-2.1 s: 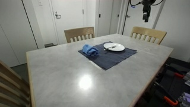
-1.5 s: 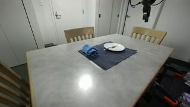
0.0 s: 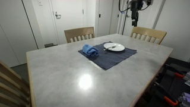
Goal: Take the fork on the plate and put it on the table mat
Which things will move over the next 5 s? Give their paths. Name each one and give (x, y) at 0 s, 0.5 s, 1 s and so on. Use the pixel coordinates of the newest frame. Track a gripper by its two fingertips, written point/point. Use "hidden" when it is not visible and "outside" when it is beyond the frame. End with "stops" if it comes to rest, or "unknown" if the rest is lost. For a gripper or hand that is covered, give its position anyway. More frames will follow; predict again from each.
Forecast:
gripper: (135, 27)/(134, 26) (128, 25)/(128, 26) (121, 27)/(123, 30) (117, 31)/(121, 34) (116, 32)/(120, 36) (112, 40)/(118, 43) (110, 42)/(116, 46) (110, 42)/(116, 46) (110, 44)/(116, 47) (110, 47)/(116, 50) (110, 46)/(116, 49)

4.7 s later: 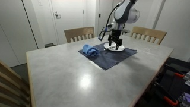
silver fork: (110, 48) (111, 48) (111, 48) (111, 48) (112, 47) (113, 46) (113, 45) (112, 47) (111, 51) (110, 52) (109, 55)
gripper: (110, 46)/(116, 50) (110, 46)/(116, 49) (110, 46)/(115, 49) (111, 49)/(113, 50) (112, 49)/(113, 49) (113, 47)/(114, 48) (113, 46)/(114, 46) (111, 48)/(112, 48) (111, 52)/(112, 52) (110, 53)/(111, 54) (109, 56)/(110, 57)

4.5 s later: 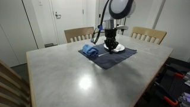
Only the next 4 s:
silver fork: (110, 52) (109, 55) (109, 56) (109, 55) (108, 55) (107, 55) (106, 56) stops
gripper: (111, 53)/(111, 54) (109, 56)/(110, 57) (109, 57)/(110, 57) (109, 56)/(110, 57) (109, 56)/(109, 57) (106, 57)/(107, 57) (105, 57)/(106, 58) (104, 55)/(108, 59) (103, 51)/(110, 57)

